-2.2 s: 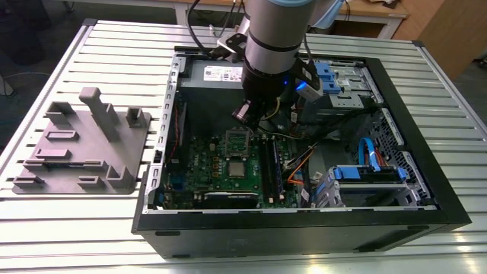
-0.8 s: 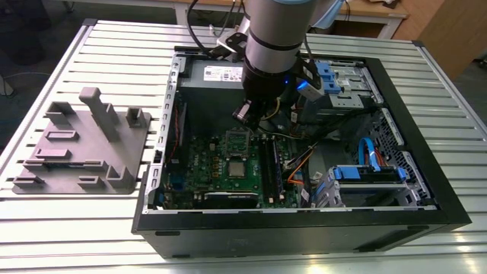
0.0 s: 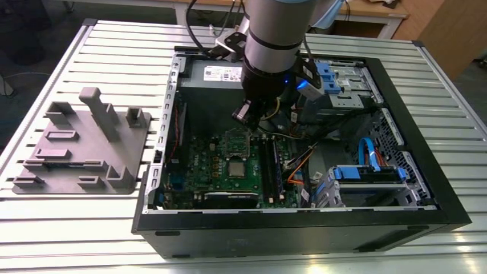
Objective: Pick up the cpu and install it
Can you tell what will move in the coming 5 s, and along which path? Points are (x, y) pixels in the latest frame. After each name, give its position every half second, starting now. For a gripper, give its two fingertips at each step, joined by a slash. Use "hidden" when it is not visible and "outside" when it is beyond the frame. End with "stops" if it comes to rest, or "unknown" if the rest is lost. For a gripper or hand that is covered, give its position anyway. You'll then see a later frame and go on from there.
metal CPU socket load plate: (237, 142) (237, 143) (237, 144) (237, 145) (237, 147) (237, 150) (237, 153) (237, 156) (237, 167) stops
gripper: (254, 128)/(254, 129) (253, 130)/(253, 130) (252, 133)/(252, 133) (252, 135)/(252, 135) (252, 138)/(252, 138) (252, 140)/(252, 140) (252, 142)/(252, 142) stops

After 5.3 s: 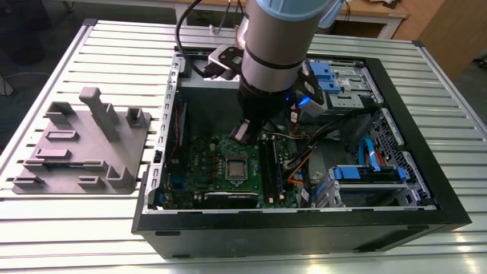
gripper: (252, 145)/(252, 145) (252, 142)/(252, 142) (252, 142)/(252, 142) (252, 140)/(252, 140) (252, 137)/(252, 137) (252, 137)/(252, 137) (252, 136)/(252, 136) (252, 135)/(252, 135) (252, 133)/(252, 133) (253, 130)/(253, 130) (256, 129)/(256, 129)

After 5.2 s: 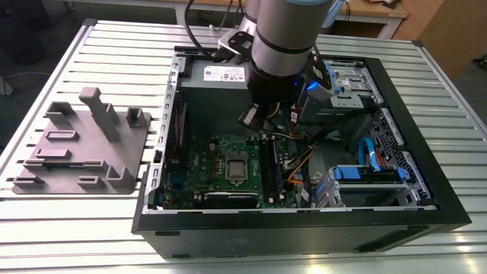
gripper: (258, 129)/(258, 129) (260, 130)/(260, 130) (260, 130)/(260, 131) (259, 131)/(259, 131) (259, 132)/(259, 132) (258, 133)/(257, 133) (255, 133)/(255, 133) (255, 134)/(255, 134) (254, 138)/(254, 138) (252, 142)/(252, 142) (252, 142)/(252, 142)

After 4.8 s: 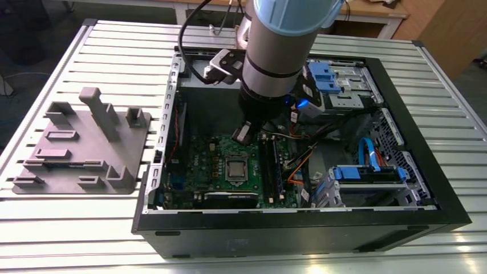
thin metal socket lever: (249, 151) (249, 153) (249, 154) (249, 156) (249, 158) (249, 160) (249, 162) stops
gripper: (252, 142)/(252, 142) (252, 143)/(252, 143) (252, 148)/(252, 148) (252, 153)/(252, 153) (252, 156)/(252, 157) (252, 160)/(252, 160) (252, 163)/(252, 163) (252, 165)/(252, 165) stops

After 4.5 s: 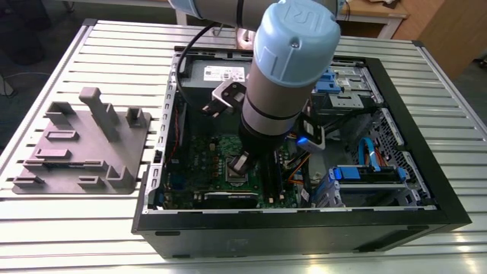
gripper: (253, 167)/(253, 167) (253, 169)/(253, 169) (253, 170)/(253, 170) (253, 170)/(253, 170) (254, 170)/(254, 170) (254, 171)/(254, 171) (254, 172)/(254, 172) (253, 173)/(253, 173) (253, 175)/(253, 175) stops

